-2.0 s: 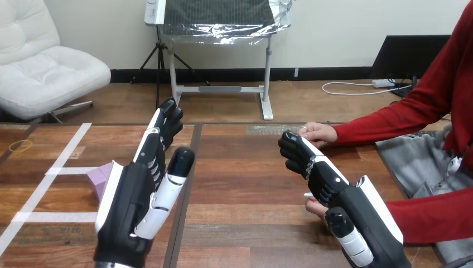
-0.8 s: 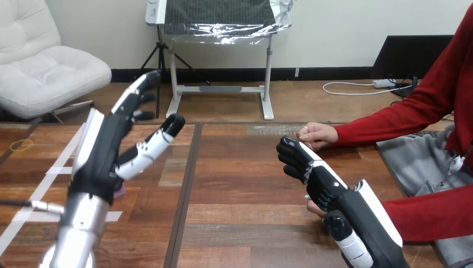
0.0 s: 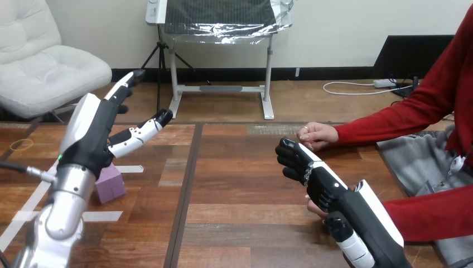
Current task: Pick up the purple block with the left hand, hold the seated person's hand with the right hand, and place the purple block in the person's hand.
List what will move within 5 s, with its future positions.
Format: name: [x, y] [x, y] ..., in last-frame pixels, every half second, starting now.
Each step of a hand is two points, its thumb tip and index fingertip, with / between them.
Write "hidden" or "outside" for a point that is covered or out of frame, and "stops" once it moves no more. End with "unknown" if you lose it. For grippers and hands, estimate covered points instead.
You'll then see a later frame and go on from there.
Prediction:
left robot hand: [169, 113]/[142, 73] [166, 122]/[137, 82] [158, 133]/[130, 95] [150, 144]/[123, 108] [144, 156]/[118, 121] [140, 170]/[113, 133] [136, 181]/[110, 143] [134, 187]/[109, 148] [129, 192]/[106, 152] [121, 196]/[100, 155] [116, 198]/[99, 158]
right robot hand: [332, 217]/[282, 141] [337, 214]/[285, 138] [337, 213]/[284, 139] [336, 213]/[283, 140] [337, 213]/[282, 140] [339, 214]/[281, 140] stops

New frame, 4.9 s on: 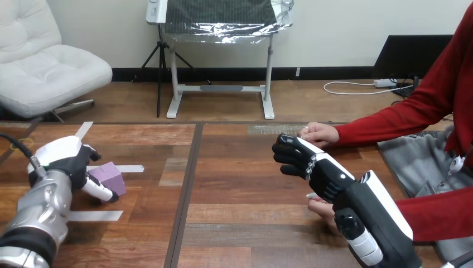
purple block: [107, 182] [107, 183] [107, 184] [107, 183] [119, 175] [128, 171] stops
left robot hand: [116, 198]/[99, 158] [114, 198]/[98, 161] [113, 198]/[98, 165] [110, 195]/[96, 167] [112, 194]/[97, 170] [117, 194]/[98, 173] [120, 193]/[98, 173] [119, 193]/[95, 171] [119, 189]/[92, 168] [123, 181]/[92, 161] [128, 180]/[93, 151]

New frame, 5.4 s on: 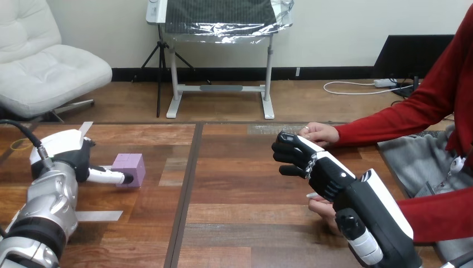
purple block: [128, 170] [128, 170] [128, 170] [128, 170] [128, 170] [128, 170] [128, 170] [128, 170] [128, 172] [128, 177] [128, 183]
left robot hand: [132, 178]/[95, 144] [143, 171]/[104, 138] [158, 163]/[120, 132] [169, 159]/[132, 129] [174, 160]/[137, 129] [174, 170]/[138, 135] [174, 175]/[138, 142] [174, 178]/[139, 148] [176, 180]/[141, 154] [177, 180]/[142, 157] [178, 177]/[142, 159]

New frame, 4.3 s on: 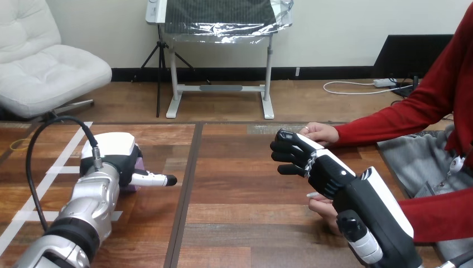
purple block: [128, 175] [128, 181] [128, 187] [128, 191] stops
left robot hand: [177, 181]/[142, 156] [177, 178]/[142, 158] [178, 176]/[142, 160] [179, 173]/[142, 161] [177, 172]/[141, 160] [176, 170]/[140, 158] [176, 166]/[144, 148] [171, 174]/[143, 146] [157, 190]/[136, 157] [143, 206]/[126, 170] [138, 208]/[127, 168]

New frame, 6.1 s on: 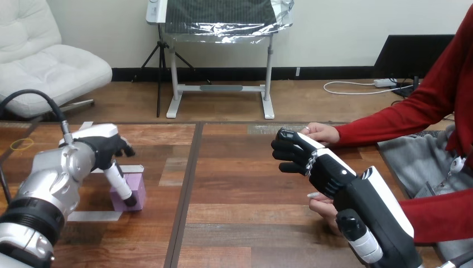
left robot hand: [133, 203]/[133, 154] [138, 195]/[140, 147] [139, 200]/[144, 150] [135, 210]/[140, 158] [131, 217]/[139, 166] [129, 223]/[138, 172] [130, 223]/[138, 172] [131, 224]/[138, 172] [139, 216]/[143, 174] [147, 208]/[148, 176] [148, 206]/[148, 176]

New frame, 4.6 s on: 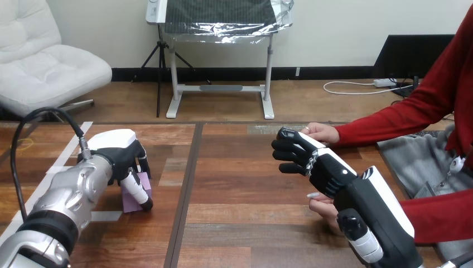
purple block: [136, 192] [135, 191] [135, 190] [139, 190] [143, 190] [154, 175] [161, 164] [161, 161] [161, 158] [161, 156] [160, 155]
left robot hand: [149, 207]/[149, 176] [148, 206]/[148, 175] [148, 204]/[147, 174] [153, 203]/[151, 173] [158, 201]/[154, 172] [171, 188]/[166, 156] [179, 176]/[174, 144] [180, 174]/[174, 141] [181, 171]/[175, 138] [180, 169]/[175, 135] [180, 167]/[174, 134]
right robot hand: [345, 213]/[280, 130] [345, 213]/[280, 130] [343, 211]/[280, 130] [331, 198]/[290, 125] [319, 185]/[301, 120] [334, 170]/[329, 108] [348, 166]/[347, 108] [354, 193]/[349, 133] [360, 221]/[351, 158] [366, 241]/[354, 178] [370, 246]/[356, 184]

